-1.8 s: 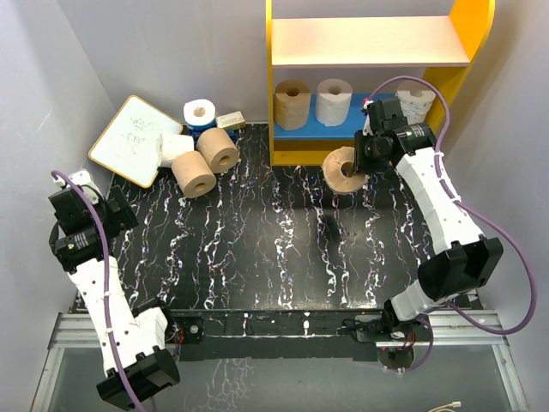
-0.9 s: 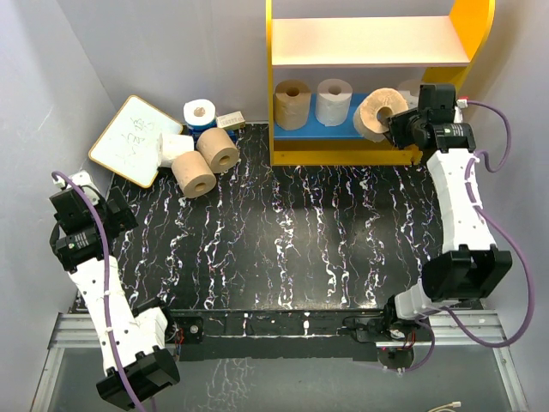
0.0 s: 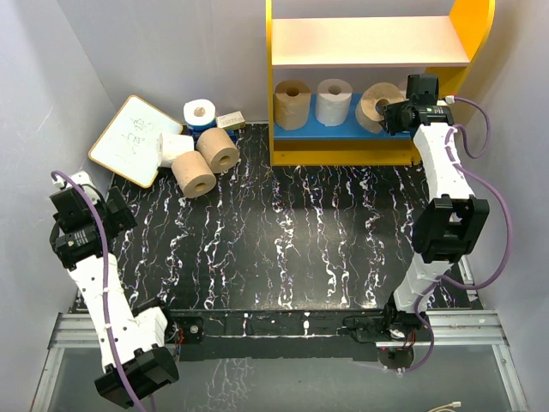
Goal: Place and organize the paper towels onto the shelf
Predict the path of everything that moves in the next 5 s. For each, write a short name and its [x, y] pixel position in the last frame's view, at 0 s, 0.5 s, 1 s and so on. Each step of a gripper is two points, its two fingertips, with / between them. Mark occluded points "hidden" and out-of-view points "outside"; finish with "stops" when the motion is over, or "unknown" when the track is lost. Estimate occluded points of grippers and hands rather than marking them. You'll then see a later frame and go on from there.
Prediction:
brown paper roll: [194, 174] [194, 174] [194, 174] [194, 174] [194, 174] [194, 174] [194, 174] [194, 174] [193, 173] [193, 171] [217, 168]
robot's left gripper: [93, 235]/[127, 218] [94, 235]/[128, 219] [95, 235]/[128, 219] [94, 235]/[128, 218] [99, 231]/[133, 216] [116, 227]/[149, 220] [101, 230]/[136, 219] [87, 238]/[121, 221] stops
robot's right gripper: [382, 115]/[383, 121] [381, 114]/[382, 120] [378, 103]/[380, 119] [383, 97]/[394, 128] [377, 152]/[413, 154] [350, 195]/[379, 187] [258, 193]/[269, 162] [205, 194]/[211, 165] [203, 192]/[211, 164] [196, 182]/[202, 167] [203, 178]/[204, 176]

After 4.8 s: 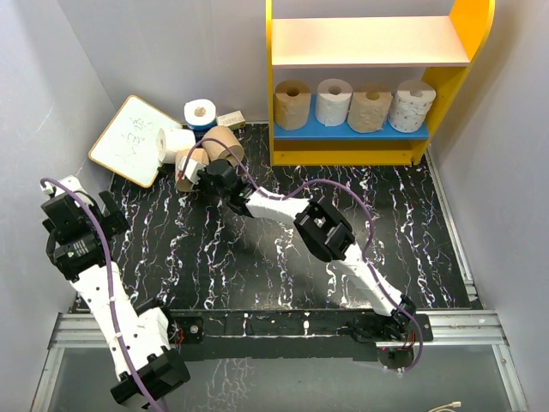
brown paper roll: [192, 170] [255, 165] [318, 161] [354, 165] [370, 163] [386, 161] [392, 162] [392, 163] [399, 158] [399, 153] [399, 147]
robot's right gripper: [199, 175]/[200, 173] [205, 185]/[206, 183] [310, 160]/[312, 162] [368, 181]/[369, 184] [394, 173]/[394, 175] [401, 161]/[401, 164] [402, 162]/[402, 165] [402, 163]/[402, 166] [408, 156]/[408, 159] [407, 150]/[406, 152] [411, 141]/[409, 149]

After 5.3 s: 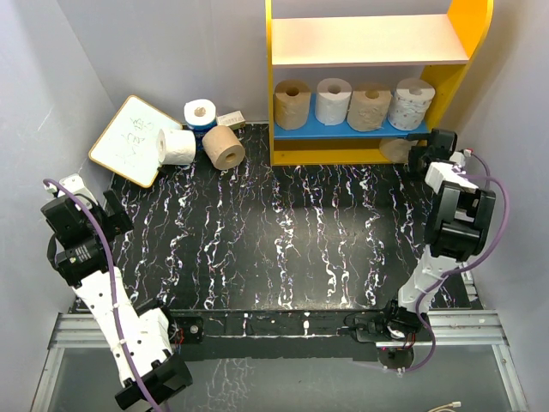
brown paper roll: [224, 148] [224, 148] [224, 148] [224, 148] [224, 148] [223, 148] [224, 149] [229, 157] [234, 165] [261, 169] [301, 166]
robot's left gripper: [88, 233]/[123, 217] [104, 227]/[137, 216] [129, 173]/[161, 179] [141, 173]/[172, 175] [109, 220]/[143, 214] [99, 230]/[132, 218] stops
robot's right gripper: [408, 138]/[407, 167] [395, 146]/[413, 169] [367, 175]/[391, 181] [322, 198]/[347, 182] [252, 175]/[264, 144] [228, 166]/[238, 139] [225, 155]/[234, 129] [223, 146]/[224, 143] [236, 153]/[237, 151] [280, 182]/[282, 183] [342, 163]/[343, 166]

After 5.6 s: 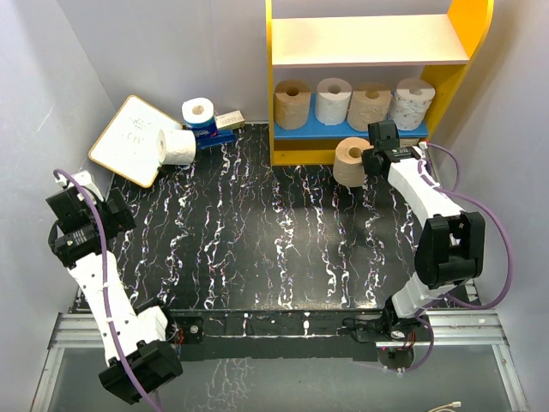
brown paper roll: [353, 161] [362, 164] [365, 162] [366, 159] [370, 154] [370, 150] [365, 146] stops
robot's left gripper: [96, 232]/[129, 218] [95, 232]/[128, 218] [95, 232]/[128, 219] [95, 232]/[128, 219] [96, 233]/[129, 219] [97, 234]/[129, 220] [96, 234]/[129, 220] [96, 234]/[129, 220] [96, 233]/[128, 219] [103, 231]/[135, 219] [142, 188]/[170, 184]
robot's right gripper: [367, 161]/[368, 164] [375, 167]/[376, 170] [379, 160]/[379, 163] [383, 156]/[383, 159] [386, 151]/[386, 154] [387, 148]/[387, 150] [382, 142]/[381, 145] [376, 140]/[377, 163] [377, 132]/[383, 162] [368, 162]/[394, 177] [352, 205]/[380, 201]

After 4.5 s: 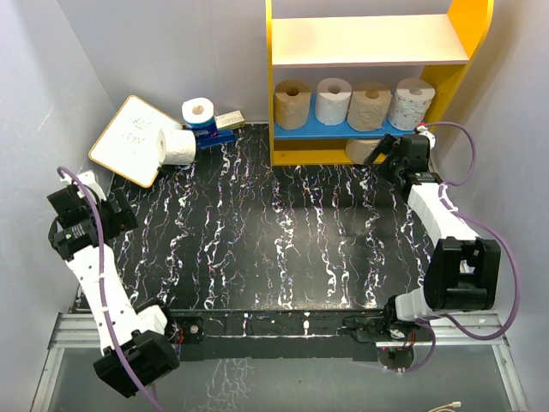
white paper roll: [176, 147] [176, 147] [176, 147] [176, 147] [177, 146] [180, 144] [194, 149] [214, 147] [257, 172] [305, 186] [310, 174]
robot's left gripper: [102, 232]/[134, 219] [141, 194]/[169, 190] [159, 168]/[181, 163] [157, 147]/[180, 146] [160, 147]/[181, 147] [172, 145]/[176, 145] [188, 147]/[192, 148] [205, 139]/[208, 142] [248, 164]/[249, 168] [302, 177]/[302, 181] [310, 169]/[311, 172]
robot's right gripper: [368, 160]/[394, 176] [352, 204]/[379, 200] [374, 208]/[405, 202] [377, 213]/[407, 208] [376, 213]/[407, 208] [376, 213]/[407, 208] [376, 213]/[407, 208] [376, 213]/[407, 208] [377, 213]/[408, 207] [379, 213]/[411, 209] [381, 211]/[413, 207]

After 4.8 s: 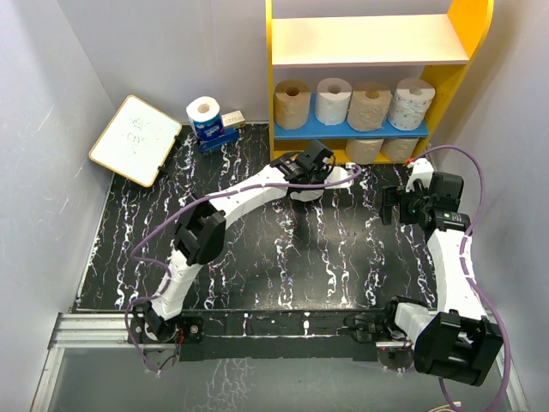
white paper roll: [306, 181] [317, 160] [327, 152] [330, 147] stops
robot's left gripper: [306, 176]/[307, 180] [317, 160]/[317, 163] [326, 154]/[326, 158] [330, 149]/[330, 154] [331, 127]/[333, 151] [329, 120]/[332, 143] [329, 121]/[332, 142] [329, 121]/[332, 140] [322, 126]/[329, 150] [267, 99]/[287, 126] [184, 110]/[210, 130]

